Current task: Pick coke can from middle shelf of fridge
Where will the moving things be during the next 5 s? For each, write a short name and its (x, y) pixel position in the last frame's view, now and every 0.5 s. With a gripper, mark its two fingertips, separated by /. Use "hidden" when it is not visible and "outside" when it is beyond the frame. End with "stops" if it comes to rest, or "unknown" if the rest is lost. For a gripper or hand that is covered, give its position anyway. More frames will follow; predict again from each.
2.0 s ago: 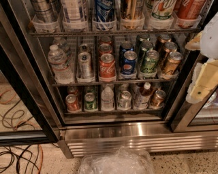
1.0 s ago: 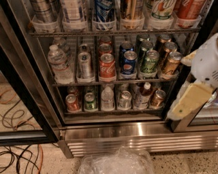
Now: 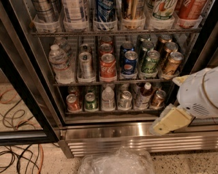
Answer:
robot gripper: (151, 131)/(173, 80) (130, 128)/(156, 85) (122, 124)/(150, 85) (116, 118)/(145, 83) (107, 109)/(139, 77) (101, 101)/(136, 73) (97, 97)/(134, 72) (95, 94)/(133, 71) (94, 89)/(133, 70) (92, 87)/(132, 68) (91, 85)/(131, 67)

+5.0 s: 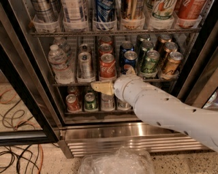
robot gripper: (91, 85)/(131, 67) (84, 84)/(124, 70) (83, 83)/(123, 70) (80, 84)/(120, 72) (78, 87)/(119, 74) (78, 88)/(119, 74) (79, 85)/(115, 74) (84, 81)/(114, 72) (88, 76)/(114, 70) (91, 73)/(114, 68) (92, 71)/(116, 67)

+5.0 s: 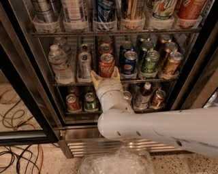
red Coca-Cola can: (107, 67) (107, 67) (107, 67) (106, 66) (106, 66) (106, 66) (105, 66) (106, 64) (107, 64) (107, 63) (104, 63)
robot gripper: (92, 71)/(116, 67) (94, 71)/(116, 67) (95, 70)/(117, 67) (94, 67)/(116, 63) (94, 66)/(116, 63) (94, 66)/(115, 63) (96, 67)/(115, 63) (96, 65)/(116, 62) (97, 65)/(117, 62) (97, 65)/(118, 62) (93, 63)/(114, 62)

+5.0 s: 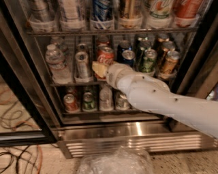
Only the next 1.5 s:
red Coca-Cola can: (104, 63) (107, 63) (108, 64) (107, 66)
robot gripper: (93, 63)/(114, 62) (95, 63)/(116, 62) (96, 65)/(117, 64) (96, 67)/(117, 66)

